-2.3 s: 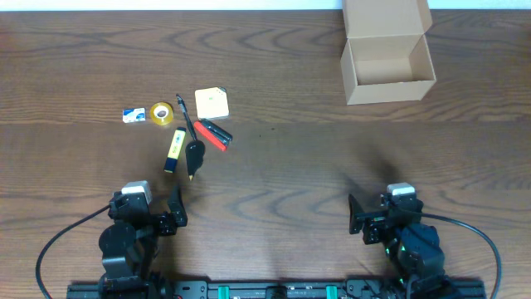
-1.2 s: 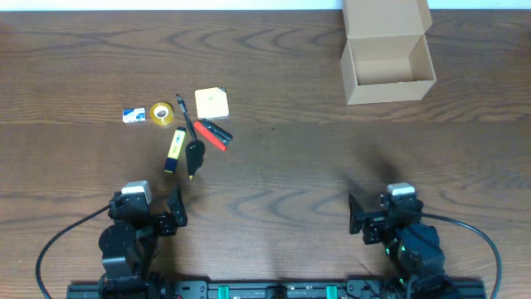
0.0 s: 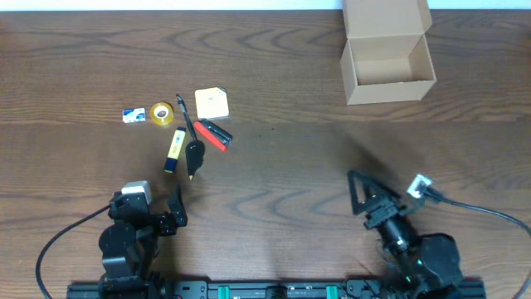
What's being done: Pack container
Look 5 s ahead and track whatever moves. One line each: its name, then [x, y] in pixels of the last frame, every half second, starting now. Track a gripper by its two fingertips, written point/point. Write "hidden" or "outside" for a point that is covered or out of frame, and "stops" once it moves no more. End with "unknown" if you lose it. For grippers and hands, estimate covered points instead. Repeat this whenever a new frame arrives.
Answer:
open cardboard box: [387, 48] [387, 48] [387, 48] [387, 48] [387, 48] [386, 48] [381, 50] [320, 77] [293, 86] [285, 90] [280, 93]
robot's right gripper: [351, 172]/[363, 176] [384, 119]/[405, 132] [376, 52]/[410, 61] [340, 65]/[375, 62] [351, 71]/[372, 69] [347, 74]/[357, 73] [346, 77]/[346, 77] [282, 108]/[282, 108] [249, 118]/[250, 118] [227, 117]/[268, 119] [252, 87]/[298, 88]

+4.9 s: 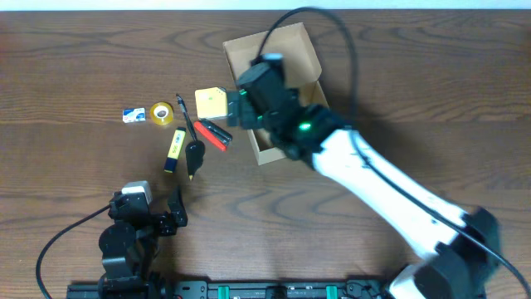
robot's right gripper: [231, 99]/[275, 97] [328, 85]/[357, 81] [322, 104]/[341, 97] [324, 107]/[330, 105] [327, 108]/[328, 108] [325, 109]/[333, 109] [311, 111]/[348, 107] [311, 111]/[348, 107] [311, 113]/[347, 104] [306, 114]/[340, 103] [304, 114]/[328, 108]

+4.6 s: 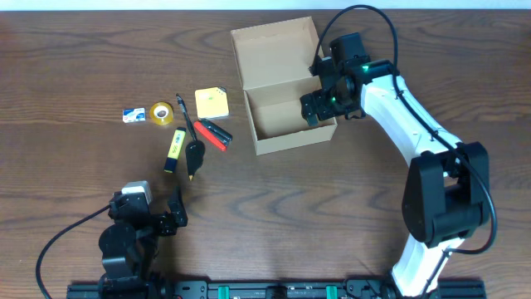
robot's right gripper: [304, 114]/[335, 104] [304, 115]/[328, 109] [302, 115]/[330, 110] [302, 115]/[327, 113] [294, 114]/[328, 112] [306, 120]/[343, 113] [318, 120]/[355, 109] [320, 121]/[357, 110] [346, 82]/[379, 79] [351, 112]/[351, 112] [337, 110]/[337, 110]

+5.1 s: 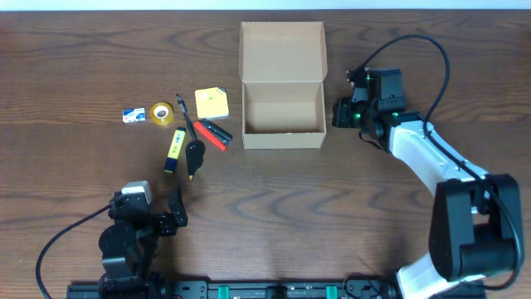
open cardboard box: [283, 85] [283, 85] [268, 85] [267, 85] [267, 85] [267, 85] [272, 80] [275, 80] [278, 77] [280, 81] [281, 83]
robot's right gripper: [335, 107]/[335, 107] [327, 105]/[329, 105] [315, 103]/[336, 104] [328, 100]/[328, 100] [294, 113]/[312, 111] [301, 116]/[320, 116] [313, 117]/[316, 117] [318, 118]/[318, 118] [322, 111]/[322, 111] [319, 114]/[327, 113] [317, 114]/[330, 113]

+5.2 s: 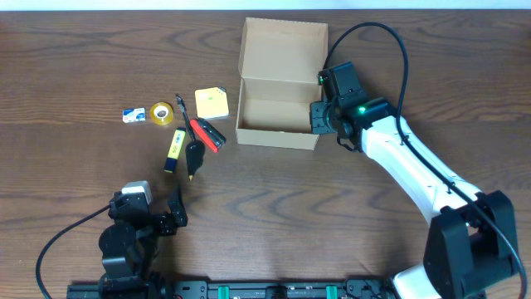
robot's right gripper: [317, 115]/[330, 113] [317, 114]/[331, 113] [343, 102]/[343, 102] [332, 112]/[349, 113] [322, 111]/[358, 114] [321, 111]/[359, 114] [322, 111]/[360, 114] [325, 107]/[364, 110] [324, 100]/[363, 103] [325, 99]/[363, 102] [324, 90]/[361, 93]

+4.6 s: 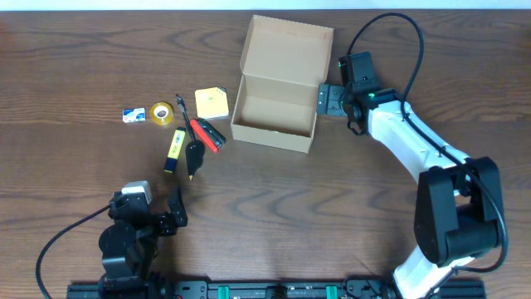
robot's left gripper: [138, 189]/[178, 187] [138, 189]/[178, 187] [138, 189]/[178, 187] [138, 189]/[178, 187] [138, 189]/[178, 187] [138, 189]/[178, 187] [138, 189]/[178, 187] [138, 189]/[178, 187] [138, 189]/[178, 187] [138, 189]/[178, 187] [148, 189]/[186, 188]
robot's right gripper: [324, 96]/[362, 99] [324, 88]/[361, 92] [332, 84]/[369, 89] [332, 78]/[369, 83] [329, 74]/[367, 77] [325, 76]/[362, 76] [324, 76]/[362, 73] [324, 99]/[361, 96] [322, 111]/[359, 109] stops

